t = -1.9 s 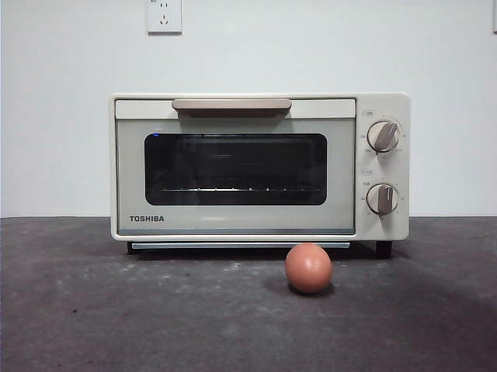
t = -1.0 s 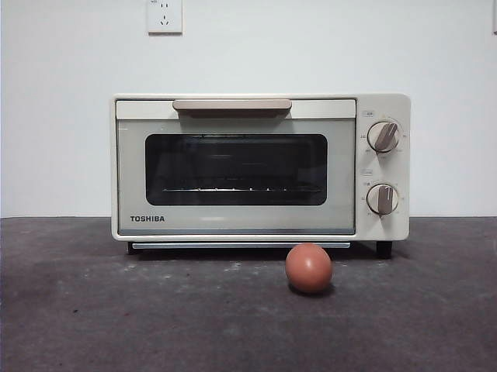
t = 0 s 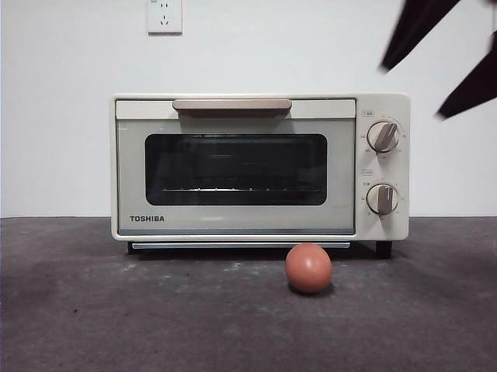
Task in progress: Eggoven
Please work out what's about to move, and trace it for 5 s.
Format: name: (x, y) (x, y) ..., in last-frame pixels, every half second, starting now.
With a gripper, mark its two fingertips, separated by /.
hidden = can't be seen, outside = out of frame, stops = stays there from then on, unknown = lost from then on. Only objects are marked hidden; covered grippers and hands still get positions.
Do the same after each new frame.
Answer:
brown egg: (308, 268) (308, 268) (308, 268) (309, 268) (319, 190) (386, 39) hidden hidden hidden (426, 0) (359, 67)
oven door with glass window: (235, 166) (235, 166) (235, 166) (235, 166) (235, 166) (235, 166) (235, 166) (236, 166) (234, 177) (229, 224) (228, 252)
left gripper: outside outside outside outside (13, 24)/(19, 17) (130, 30)/(135, 24) (202, 91)/(208, 87) (223, 101)/(229, 98) (253, 126)/(259, 121) (265, 116)/(273, 111) (153, 55)/(161, 49)
right gripper: (383, 69)/(439, 116) (303, 200)/(364, 221) (278, 272)/(341, 281) (281, 278)/(331, 284) (290, 200)/(338, 206) (352, 43)/(396, 71) outside outside outside (394, 0)/(435, 18) (330, 68)/(372, 83)

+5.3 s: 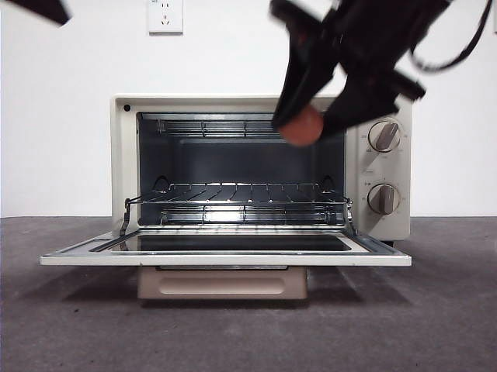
brown egg: (301, 125) (286, 162) (280, 177) (280, 183) (280, 182) (280, 182) (280, 182) (280, 182) (280, 182) (281, 179) (280, 170)
oven door with glass window: (228, 252) (228, 252) (228, 252) (228, 252) (228, 252) (228, 252) (228, 252) (228, 252) (228, 252) (228, 242) (232, 203)
left gripper: (62, 25)/(69, 18) (11, 51)/(21, 42) (9, 50)/(19, 41) (9, 50)/(19, 41) (9, 50)/(19, 41) (24, 57)/(34, 49) (56, 146)/(61, 140) (61, 222)/(67, 216) (78, 269)/(84, 261) (93, 273)/(99, 265) (109, 231)/(113, 223)
right gripper: (274, 127)/(317, 139) (263, 166)/(300, 178) (258, 181)/(295, 191) (255, 182)/(295, 192) (251, 174)/(295, 184) (271, 118)/(313, 134) (297, 27)/(342, 53) outside outside outside outside

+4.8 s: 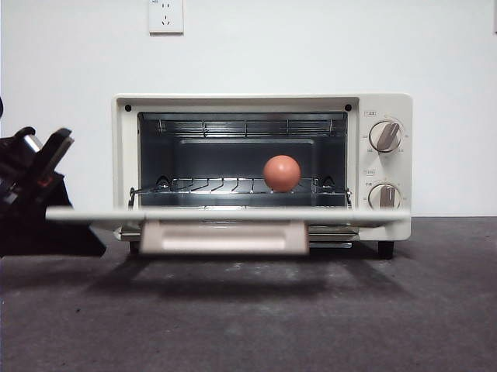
oven door with glass window: (230, 225) (235, 166) stops
left gripper: (100, 257)/(106, 249) (124, 187)/(127, 181) (129, 152)/(131, 147) (110, 113)/(113, 107) (58, 71)/(62, 63) (13, 29)/(18, 22) (11, 33)/(17, 24) outside outside outside outside

